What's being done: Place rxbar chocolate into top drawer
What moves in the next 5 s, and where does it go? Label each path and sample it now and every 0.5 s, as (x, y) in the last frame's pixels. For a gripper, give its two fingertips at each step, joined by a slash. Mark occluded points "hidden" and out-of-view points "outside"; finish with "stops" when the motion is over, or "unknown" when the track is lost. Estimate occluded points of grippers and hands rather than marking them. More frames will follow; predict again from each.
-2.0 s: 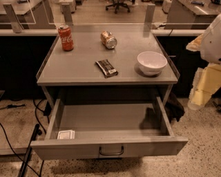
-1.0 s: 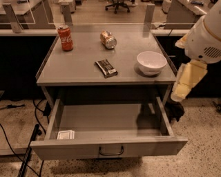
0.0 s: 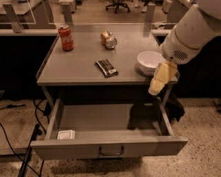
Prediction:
robot gripper: (152, 93)/(160, 47) (142, 91)/(154, 51) (129, 85)/(142, 50) (118, 80)/(131, 48) (111, 79)/(124, 49) (104, 77)/(118, 49) (102, 77)/(116, 49) (102, 79)/(116, 52) (101, 79)/(116, 53) (100, 79)/(115, 53) (99, 78)/(114, 54)

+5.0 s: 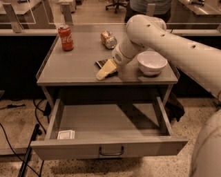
black rxbar chocolate bar: (107, 68) (107, 68) (107, 68) (107, 67) (107, 67) (107, 67) (107, 67) (107, 68) (109, 70) (109, 76) (109, 83)
robot gripper: (99, 78)/(114, 54) (97, 78)/(112, 55) (99, 75)/(110, 58) (102, 71)/(108, 61) (103, 69)/(107, 62) (103, 70)/(107, 62) (103, 71)/(107, 62) (104, 72)/(108, 63) (106, 74)/(110, 65) (107, 82)/(110, 70) (108, 90)/(109, 76)

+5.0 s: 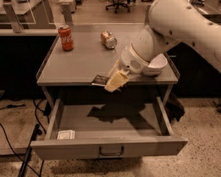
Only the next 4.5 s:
black rxbar chocolate bar: (109, 83) (111, 97) (114, 110) (114, 112) (115, 117) (116, 118) (116, 119) (114, 120) stops
robot gripper: (108, 90)/(109, 76) (112, 104)/(112, 91) (114, 117)/(114, 103) (114, 118)/(114, 105) (116, 123)/(114, 110) (116, 125)/(115, 112) (116, 126)/(114, 113) (114, 126)/(112, 114) stops

